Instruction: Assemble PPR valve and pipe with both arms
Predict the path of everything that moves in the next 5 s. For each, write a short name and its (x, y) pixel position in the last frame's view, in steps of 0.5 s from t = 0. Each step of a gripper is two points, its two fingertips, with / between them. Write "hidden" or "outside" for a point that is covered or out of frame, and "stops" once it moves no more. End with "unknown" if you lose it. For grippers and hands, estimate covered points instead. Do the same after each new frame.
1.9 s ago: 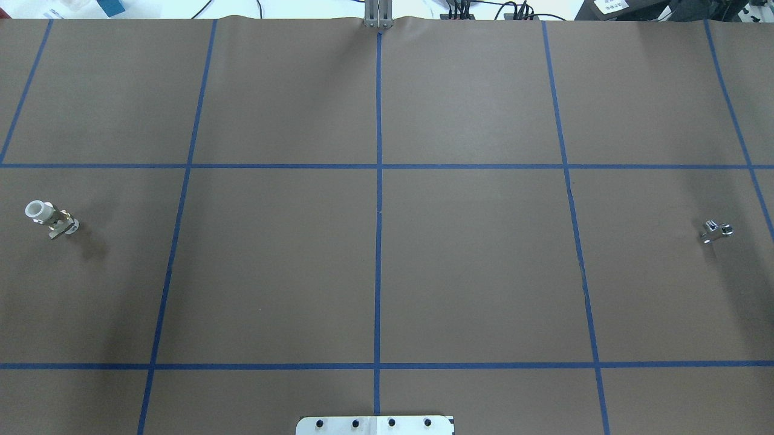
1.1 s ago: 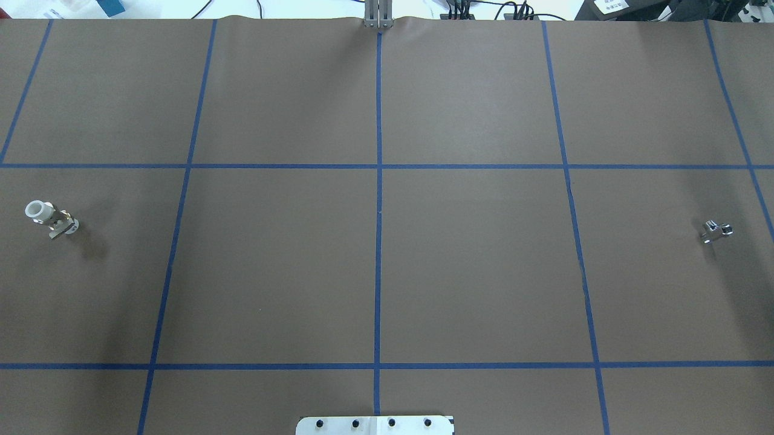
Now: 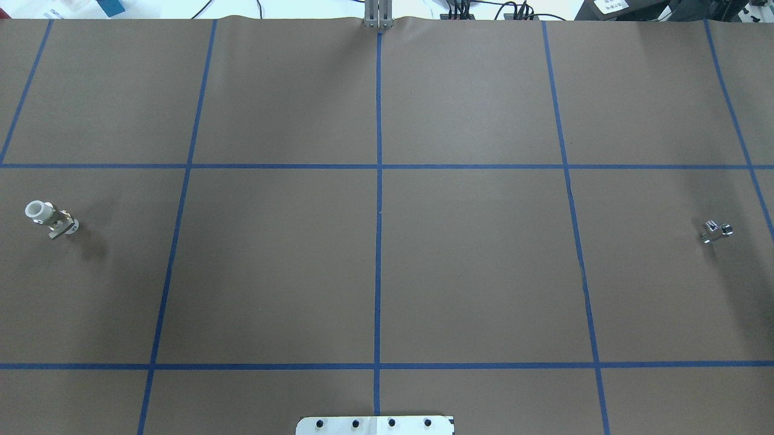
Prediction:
white PPR valve with metal handle: (52, 220) (52, 220) (52, 220) (52, 220) (52, 220) (52, 220) (56, 217) (63, 212) (105, 202) (212, 183) (317, 167)
robot's left gripper: outside outside/(34, 160) outside/(40, 185) (8, 201)/(57, 202) (16, 208)/(62, 210) (23, 213)/(66, 214) (34, 214)/(61, 215) (39, 214)/(60, 215) (77, 184)/(100, 185) (231, 173)/(255, 171) (334, 154)/(357, 151)

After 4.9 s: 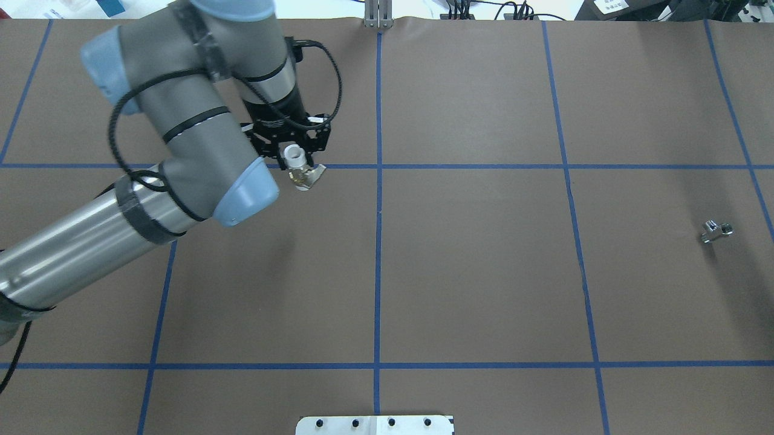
white PPR valve with metal handle: (301, 167) (378, 169) (380, 183) (381, 194) stops
robot's left gripper: (323, 157)/(347, 154) (364, 169)/(386, 167) (370, 187)/(391, 185) (365, 190)/(387, 188) (364, 191)/(385, 189) (366, 192)/(387, 190) (366, 193)/(388, 191) (355, 191)/(401, 186) (353, 180)/(399, 175) (288, 153)/(337, 146) (237, 146)/(289, 143)
robot's right gripper: outside outside outside outside outside outside outside outside outside outside (748, 178)/outside

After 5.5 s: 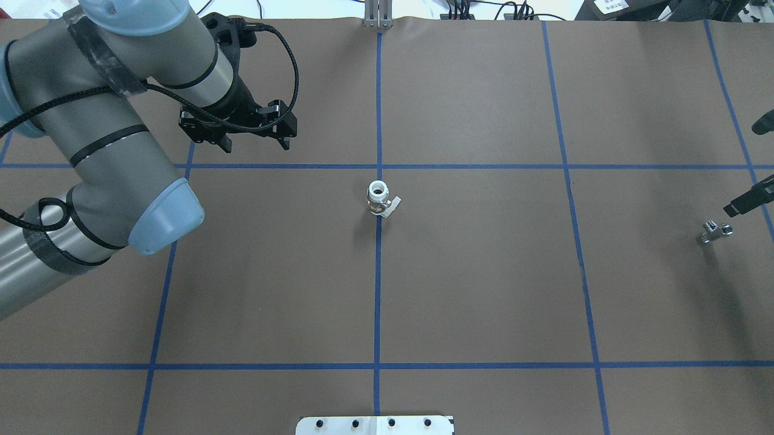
small chrome pipe fitting: (716, 232) (716, 232) (716, 232) (716, 232) (716, 232) (716, 230) (717, 225) (716, 211) (676, 140) (567, 127) (465, 139)
robot's left gripper: (232, 147)/(285, 145) (230, 152)/(283, 150) (230, 152)/(282, 150) (231, 152)/(283, 150) (232, 154)/(285, 152) (233, 154)/(285, 152) (232, 154)/(285, 152) (232, 155)/(284, 153) (216, 155)/(268, 155) (152, 142)/(203, 148) (89, 126)/(140, 136)
robot's right gripper: (726, 214)/(760, 194) (712, 242)/(743, 222) (702, 242)/(729, 224) (699, 239)/(720, 225) (702, 241)/(722, 229) (706, 242)/(722, 232) (706, 242)/(718, 234) (712, 222)/(722, 217) (676, 142)/(689, 138) (560, 123)/(576, 122) (454, 142)/(470, 143)

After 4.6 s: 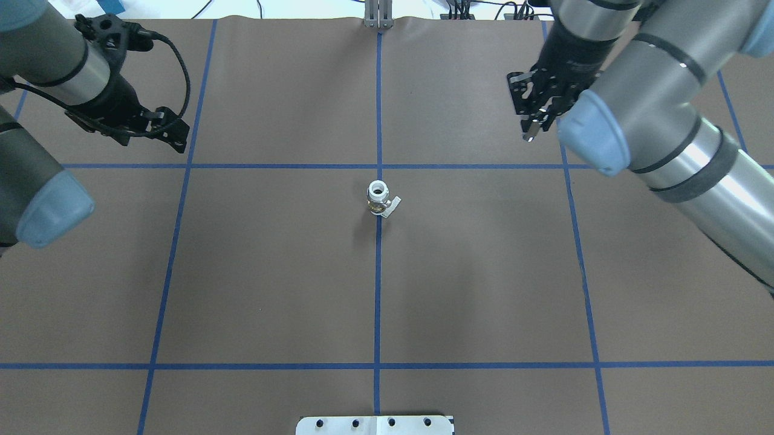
small chrome pipe fitting: (532, 128) (455, 140) hidden hidden hidden hidden hidden (376, 172) (376, 173) stops
robot's left gripper: (133, 140)/(185, 147) (73, 123)/(124, 134) (49, 119)/(99, 132) (42, 127)/(92, 139) stops
robot's right gripper: (527, 128)/(543, 128) (426, 144)/(443, 145) (370, 167)/(385, 168) (364, 175)/(379, 176) (367, 176)/(382, 177) (368, 177)/(382, 178) (368, 179)/(382, 180) (369, 180)/(383, 181) stops

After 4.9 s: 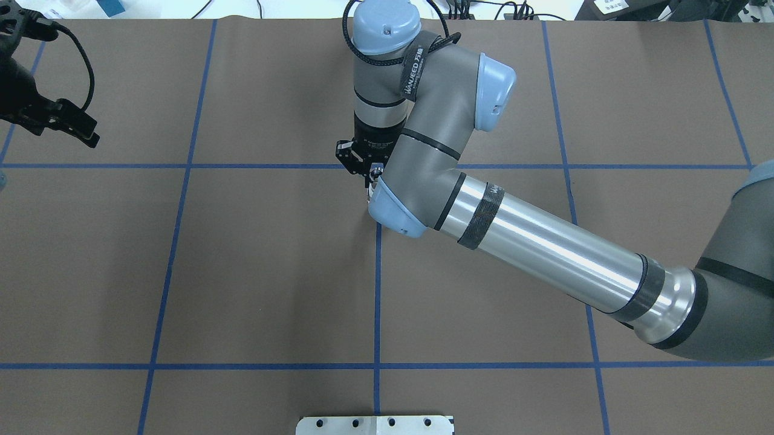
robot's left gripper: (43, 130)/(94, 142) (44, 130)/(94, 142) (43, 131)/(94, 142) (45, 129)/(95, 141) (42, 126)/(89, 142) outside/(26, 129) outside outside outside outside outside
robot's right gripper: (367, 185)/(382, 186) (368, 185)/(382, 186) (359, 184)/(393, 185) (349, 174)/(397, 178) (392, 149)/(444, 155) (525, 121)/(576, 124) (708, 133)/(755, 124) outside outside outside outside

